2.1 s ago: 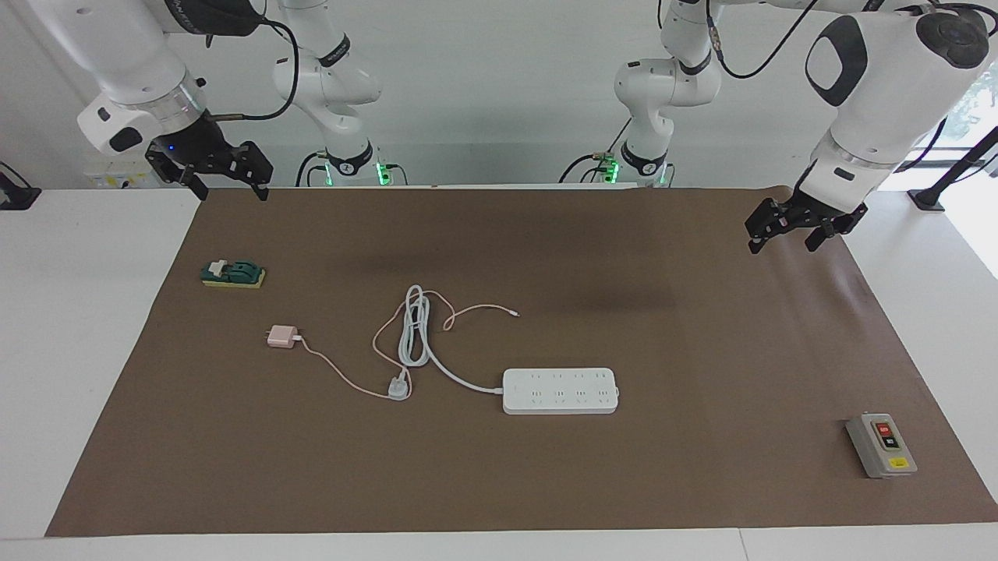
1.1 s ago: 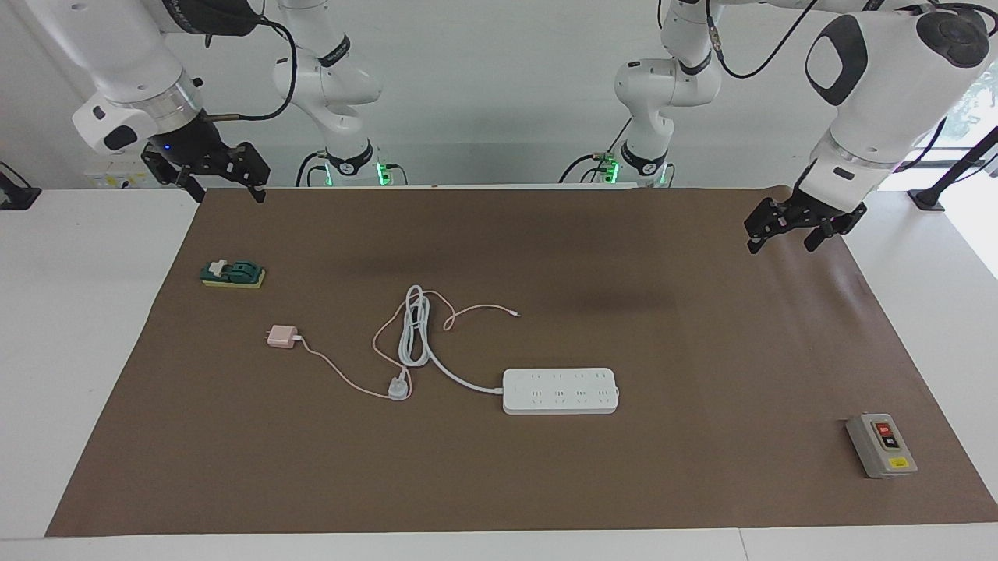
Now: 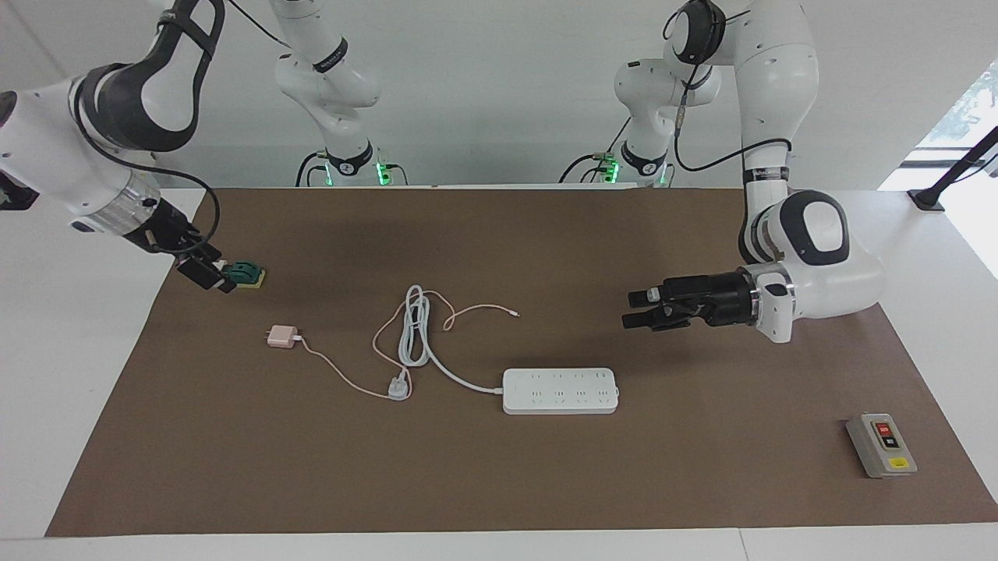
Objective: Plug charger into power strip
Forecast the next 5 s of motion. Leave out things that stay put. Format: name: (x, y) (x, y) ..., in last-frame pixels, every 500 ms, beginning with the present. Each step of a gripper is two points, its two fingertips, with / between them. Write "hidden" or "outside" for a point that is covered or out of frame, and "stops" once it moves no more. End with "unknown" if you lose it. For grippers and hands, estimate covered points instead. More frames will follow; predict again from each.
pink charger: (282, 337) (282, 337) (282, 337) (282, 337) (282, 337) (282, 337) (282, 337) (285, 336) (291, 335) (343, 310) (423, 305)
robot's left gripper: (633, 301)/(626, 321) (617, 283)/(606, 303) (615, 255)/(605, 278) (593, 267)/(581, 291) (561, 290)/(553, 314) (570, 285)/(561, 309) (570, 286)/(562, 310) (569, 286)/(562, 310) (566, 290)/(560, 314) (569, 291)/(563, 315) (577, 294)/(570, 318)
robot's right gripper: (217, 259)/(231, 288) (256, 291)/(255, 323) (288, 293)/(271, 333) (276, 309)/(265, 349) (275, 315)/(265, 353) (280, 313)/(271, 351) (281, 314)/(272, 351) (285, 322)/(280, 344) (288, 328)/(284, 347) (330, 304)/(328, 324) (442, 299)/(441, 318)

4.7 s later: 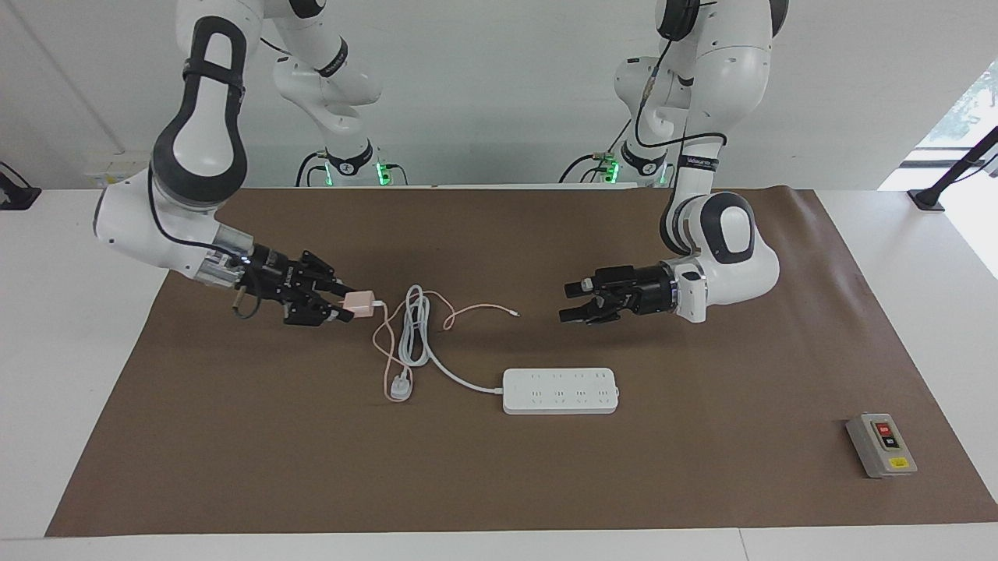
pink charger: (359, 304) (466, 306) (529, 313) (539, 310) (546, 309) (546, 309) (546, 310) (545, 311) (544, 312) (549, 313) (574, 320)
robot's left gripper: (572, 293)/(566, 316) (572, 293)/(566, 317) (562, 298)/(560, 327) (560, 300)/(561, 335) (559, 303)/(561, 342) (555, 298)/(557, 338) (551, 294)/(553, 334) (548, 299)/(550, 331) (546, 304)/(546, 320) (546, 301)/(546, 315) (577, 323)/(579, 335)
robot's right gripper: (376, 296)/(375, 315) (482, 292)/(482, 311) (520, 305)/(521, 325) (535, 302)/(539, 322) (536, 302)/(540, 321) (535, 302)/(539, 322) (535, 302)/(539, 322) (535, 303)/(538, 323) (534, 304)/(538, 324) (526, 298)/(533, 331) (488, 297)/(502, 332)

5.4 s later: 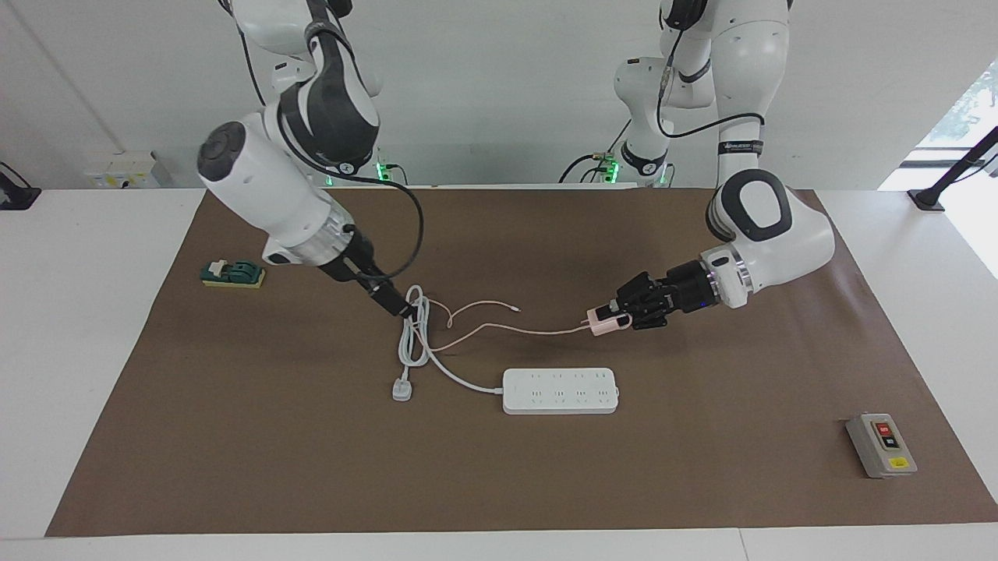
pink charger: (602, 321) (665, 295) (715, 276) (764, 263) (858, 232) (853, 226) (734, 286) (685, 310) (643, 339) (621, 347) (613, 342)
robot's left gripper: (606, 315)/(611, 323) (689, 281)/(698, 283) (736, 273)/(749, 274) (763, 269)/(777, 268) (859, 226)/(876, 225) (846, 227)/(862, 220) (725, 295)/(730, 281) (648, 339)/(646, 323) (649, 348)/(643, 332) (621, 357)/(615, 341) (611, 345)/(605, 331)
robot's right gripper: (378, 282)/(403, 310) (240, 193)/(288, 208) (201, 177)/(258, 182) (183, 188)/(245, 185) (186, 207)/(247, 203) (191, 221)/(249, 217) (193, 212)/(250, 209) stops

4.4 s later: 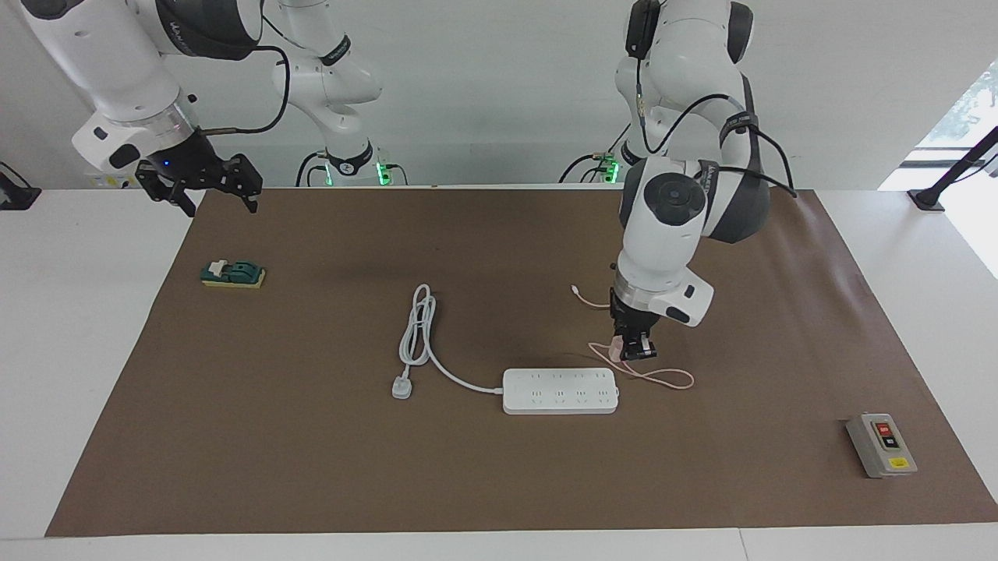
pink charger: (622, 347) (614, 342) (606, 340) (605, 351) (603, 354) (603, 356) (602, 360) stops
robot's left gripper: (628, 356)/(621, 340) (610, 347)/(605, 333) (611, 347)/(605, 333) (607, 359)/(601, 344) (607, 361)/(602, 347) (605, 364)/(601, 349) (604, 368)/(600, 353) stops

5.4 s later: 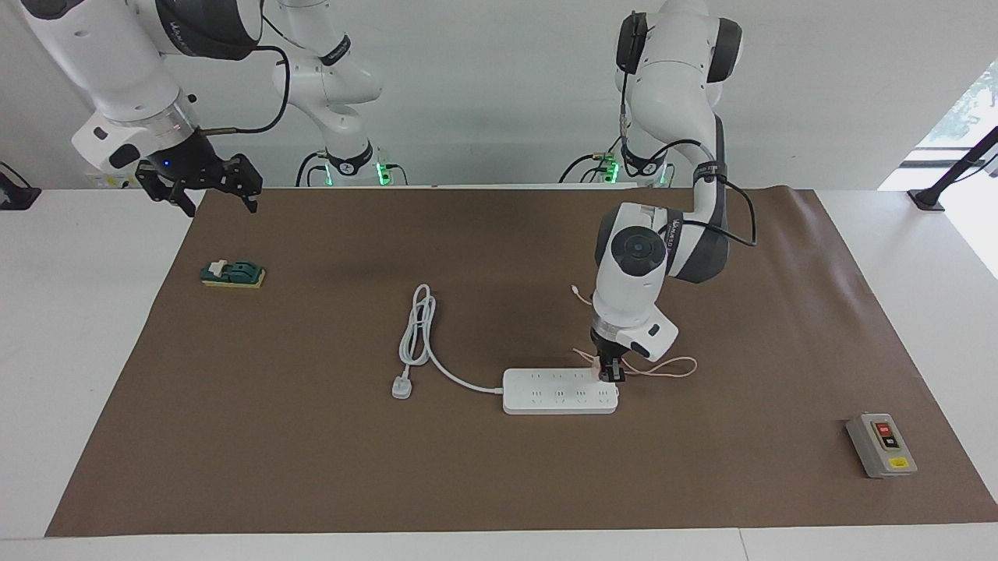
robot's left gripper: (606, 375)/(603, 360) (605, 375)/(603, 360) (605, 375)/(602, 360) (604, 377)/(601, 362) (604, 378)/(601, 363) (603, 377)/(599, 355) (650, 337)/(642, 293) (731, 296)/(756, 264) (794, 234)/(839, 219) (772, 188)/(816, 179) (763, 210)/(809, 200)

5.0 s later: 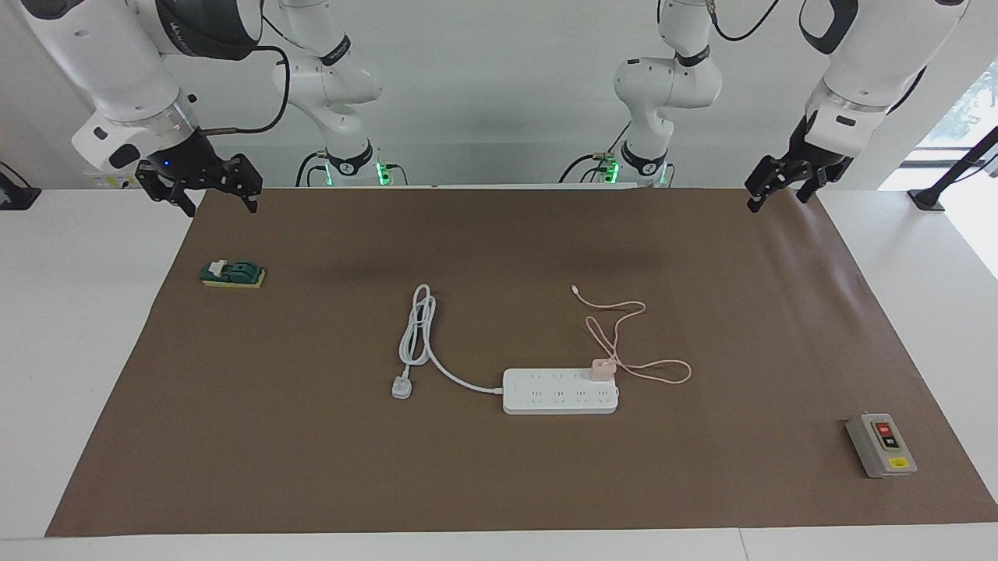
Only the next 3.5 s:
robot's left gripper: (762, 210)/(808, 201) (782, 204)/(828, 193) (756, 203)/(803, 192) (750, 205)/(798, 196) (742, 214)/(791, 207) stops

